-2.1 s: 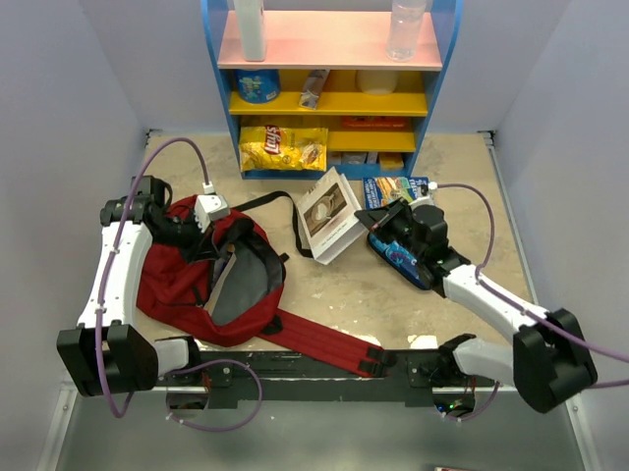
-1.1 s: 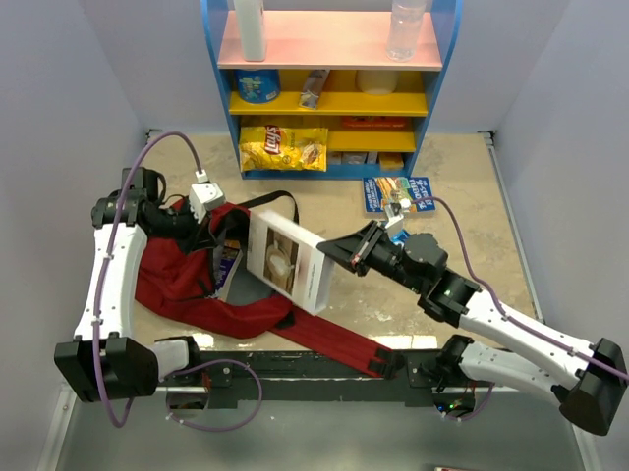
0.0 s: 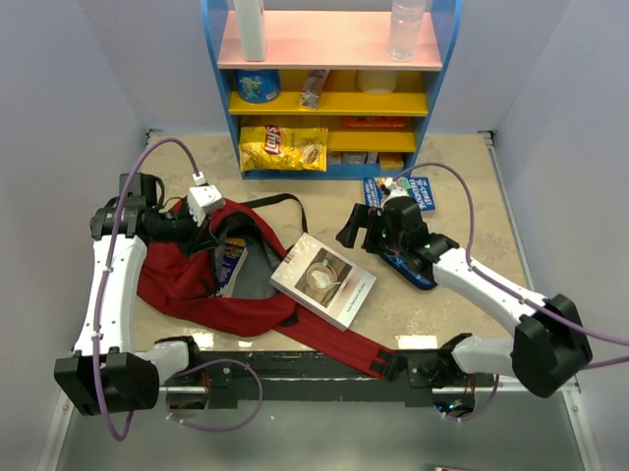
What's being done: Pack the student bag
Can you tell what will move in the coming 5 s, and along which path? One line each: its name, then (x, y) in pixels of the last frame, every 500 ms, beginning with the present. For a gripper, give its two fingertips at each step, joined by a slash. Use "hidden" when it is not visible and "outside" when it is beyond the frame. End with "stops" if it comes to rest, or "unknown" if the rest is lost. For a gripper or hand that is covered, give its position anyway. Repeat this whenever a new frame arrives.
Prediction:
white book with coffee cup cover: (322, 281) (322, 281) (315, 285) (298, 293) (303, 295) (302, 296) (296, 298) (287, 289) (271, 280) (244, 263) (230, 270)
robot's left gripper: (219, 241)/(219, 241) (220, 243)/(220, 243) (220, 243)/(220, 243) (221, 243)/(221, 243) (221, 243)/(221, 243) (221, 243)/(221, 243) (220, 243)/(220, 243) (220, 243)/(220, 243) (220, 246)/(220, 246) (218, 251)/(218, 251) (212, 254)/(212, 254)
robot's right gripper: (337, 237)/(365, 242) (344, 272)/(371, 274) (343, 279)/(367, 281) (321, 311)/(344, 311) (328, 305)/(354, 306) (319, 306)/(334, 308) (313, 308)/(320, 318) (307, 299)/(311, 300) (291, 288)/(296, 290) (257, 259)/(263, 264) (231, 252)/(239, 257)

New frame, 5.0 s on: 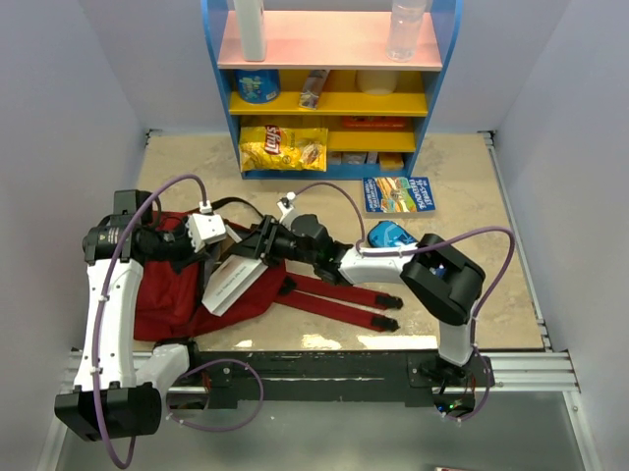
red backpack: (205, 279) (208, 281) (211, 280) (214, 278) stops
white book with coffee cup cover: (230, 270) (236, 296) (241, 287) (236, 278) (228, 286) (232, 286) (225, 286) (227, 286) (225, 286) (220, 287) (220, 287)
robot's left gripper: (212, 255)/(212, 255) (219, 263)/(219, 263) (222, 260)/(222, 260) stops
robot's right gripper: (231, 252)/(239, 257) (249, 287)/(256, 290) (242, 266)/(249, 270) (231, 253)/(241, 258) (221, 282)/(243, 281) (239, 276)/(259, 273) (223, 279)/(252, 271) (250, 273)/(258, 270) (246, 279)/(247, 278) (260, 245)/(289, 243) (374, 185)/(395, 205)

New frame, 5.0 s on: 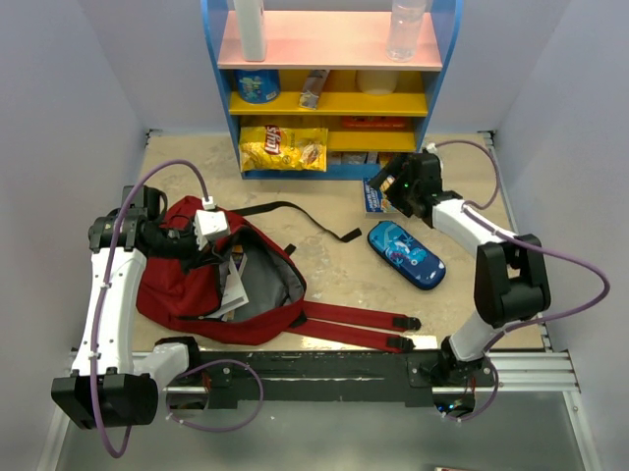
blue Treehouse book: (399, 195) (399, 195) (399, 195) (399, 195) (399, 194) (398, 194) (396, 192) (385, 184) (342, 216) (317, 261) (284, 274)
robot's right gripper: (369, 183)/(391, 202) (396, 201)/(413, 224) (402, 193)/(416, 215) (403, 190)/(417, 213) (406, 168)/(418, 190) (405, 191)/(413, 208) (409, 200)/(409, 201) (401, 175)/(402, 177) (360, 193)/(361, 194) (341, 254)/(342, 256) (303, 262)/(305, 264)

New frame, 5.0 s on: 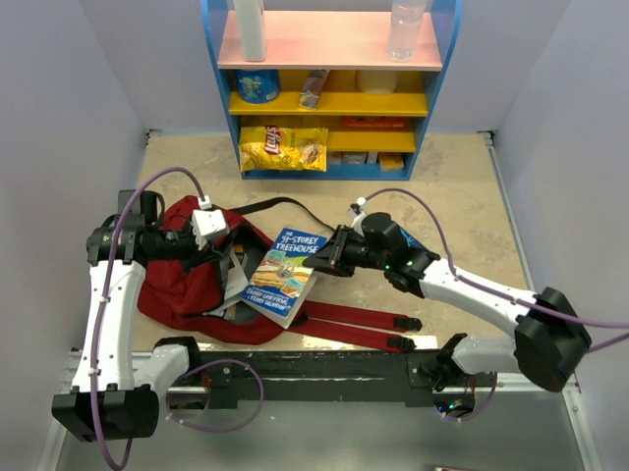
white book with coffee cup cover: (223, 282) (223, 285) (222, 288) hidden hidden (224, 288) (227, 286) (227, 286) (227, 286) (232, 285) (242, 283)
blue Treehouse book: (285, 275) (261, 255) (239, 268) (236, 277) (240, 277) (238, 277) (231, 278) (235, 278) (234, 278) (231, 277) (240, 275)
robot's right gripper: (305, 263)/(307, 264) (278, 245)/(279, 246) (235, 267)/(237, 268) (237, 270)/(254, 271) (278, 240)/(285, 240) (269, 253)/(269, 253) (230, 251)/(232, 251) (261, 241)/(261, 241) (256, 254)/(256, 254) (245, 253)/(245, 253) (292, 238)/(292, 238)

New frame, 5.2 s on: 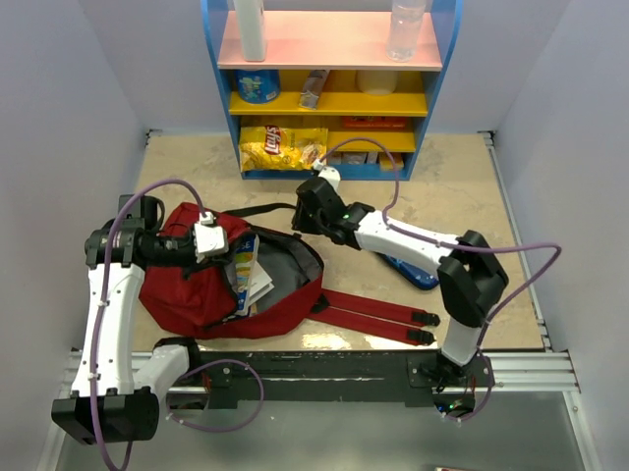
blue pencil case: (406, 255) (406, 255) (406, 255) (404, 253) (401, 248) (390, 231) (383, 215) (377, 207) (374, 212) (367, 216) (350, 221)
robot's right gripper: (293, 221)/(304, 223) (382, 215)/(414, 225) (421, 235)/(445, 259) (418, 263)/(435, 291) (418, 251)/(426, 279) (411, 241)/(415, 261) (410, 231)/(413, 240) (408, 206)/(410, 212) (387, 190)/(403, 208) (379, 196)/(404, 208) (347, 233)/(369, 241)

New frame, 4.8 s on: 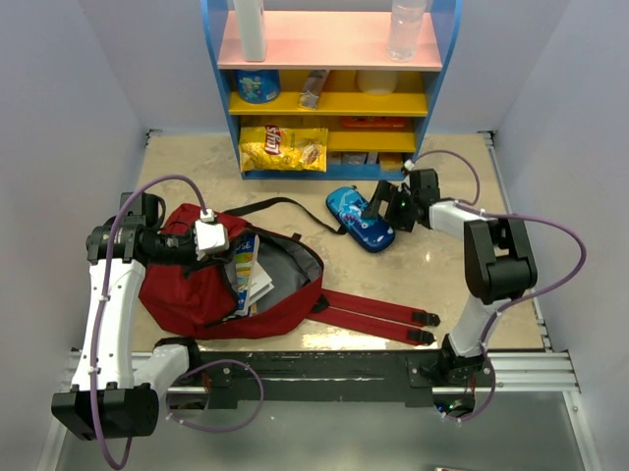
blue pencil case: (360, 219) (339, 221) (332, 218) (325, 217) (323, 230) (324, 254) (340, 254) (356, 249) (351, 251) (329, 264) (312, 273)
robot's right gripper: (361, 216)/(385, 225) (336, 233)/(358, 241) (322, 228)/(350, 231) (330, 222)/(342, 223) (318, 225)/(329, 226) (320, 206)/(327, 206) (304, 253)/(333, 250) (360, 219)/(392, 223) (347, 236)/(369, 244) (326, 259)/(341, 266) (310, 272)/(321, 279)

